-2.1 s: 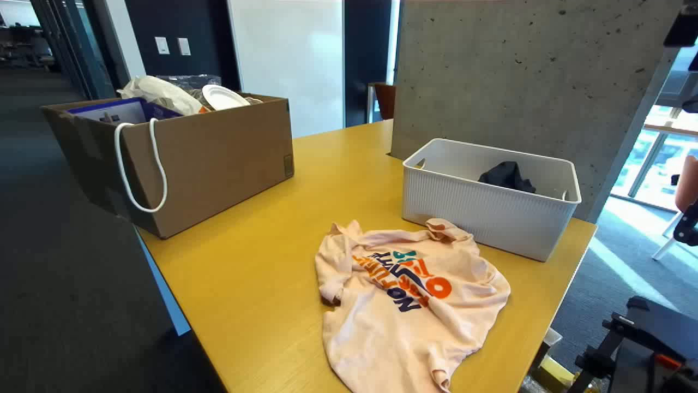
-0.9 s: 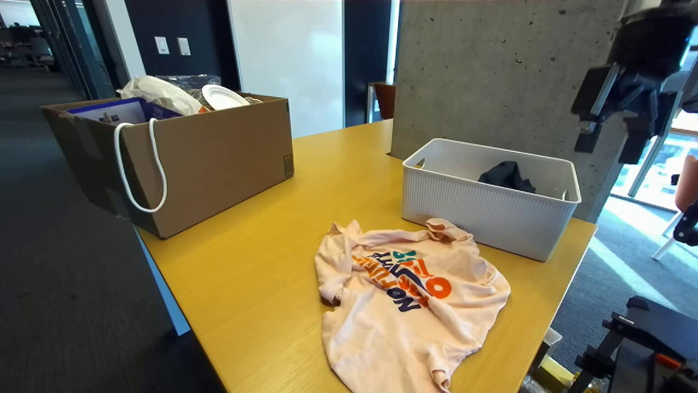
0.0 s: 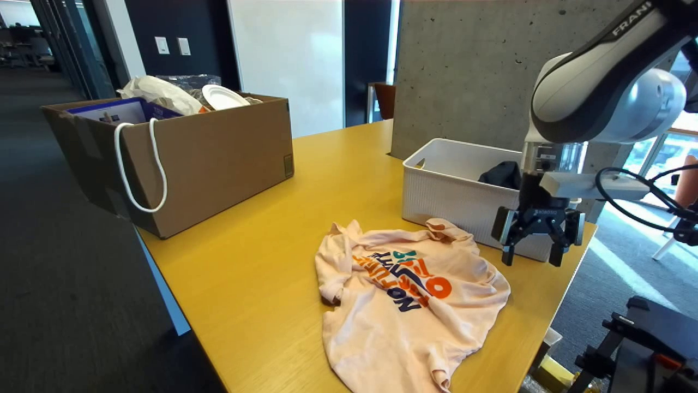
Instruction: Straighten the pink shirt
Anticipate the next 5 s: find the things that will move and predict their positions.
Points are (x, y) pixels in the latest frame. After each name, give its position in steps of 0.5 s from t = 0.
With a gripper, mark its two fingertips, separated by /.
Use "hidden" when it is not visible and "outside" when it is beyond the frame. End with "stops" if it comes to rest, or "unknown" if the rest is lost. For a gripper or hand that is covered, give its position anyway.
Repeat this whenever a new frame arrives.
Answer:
gripper: (554, 265)/(509, 265) (532, 273)/(491, 274) (516, 277)/(477, 279) (543, 282)/(502, 283) (574, 277)/(531, 276) (560, 235)/(521, 236) (527, 213)/(496, 218) (515, 214)/(487, 221) (498, 215)/(473, 225) (481, 218)/(460, 229) (471, 219)/(448, 230)

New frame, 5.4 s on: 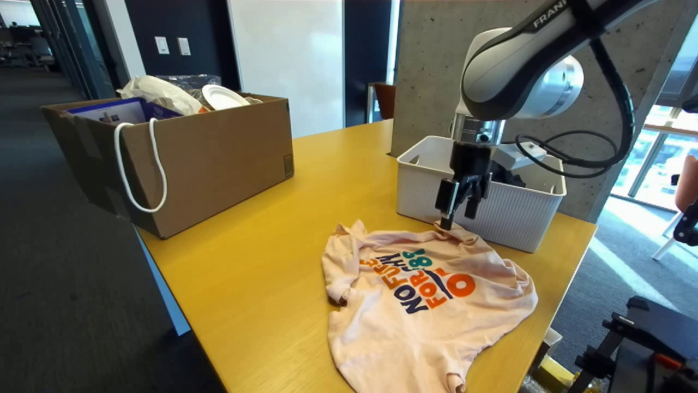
gripper: (469, 218)/(447, 229) (429, 211)/(408, 223) (384, 238)/(357, 250) (364, 244)/(324, 245) (384, 243)/(344, 241) (384, 247)/(345, 245) (371, 254)/(336, 252) (354, 259)/(339, 258) (351, 236)/(350, 236) (343, 236)/(342, 236) (320, 231)/(319, 231)

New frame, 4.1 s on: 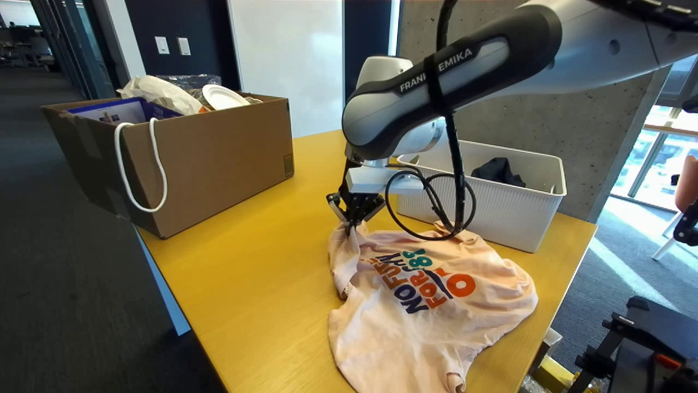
gripper: (350, 233)/(349, 234) (340, 238)/(339, 238) (314, 229)/(313, 229) (316, 229)/(300, 230) (323, 206)/(288, 207) (348, 220)/(309, 221) (376, 232)/(338, 233) (386, 238)/(348, 238) (387, 239)/(351, 238) (377, 242)/(341, 241) (368, 239)/(340, 238)

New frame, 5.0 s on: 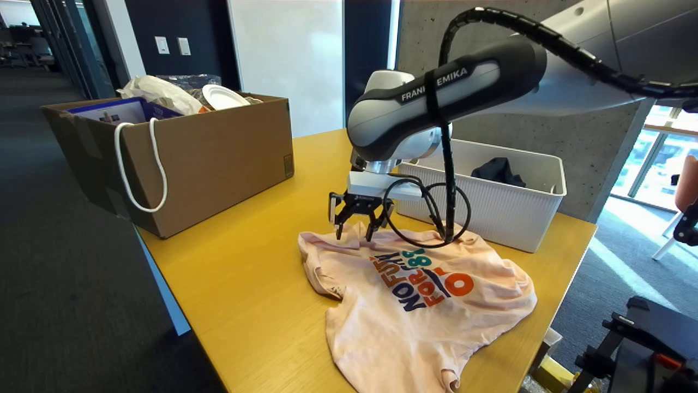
gripper: (368, 239)/(340, 238) (367, 245)/(339, 243) (355, 245)/(347, 245) (354, 236)/(353, 236) (359, 225)/(358, 225) (348, 213)/(348, 213) (344, 214)/(341, 214) (346, 202)/(324, 200) (350, 187)/(312, 185) (371, 183)/(331, 184) (389, 194)/(349, 197)

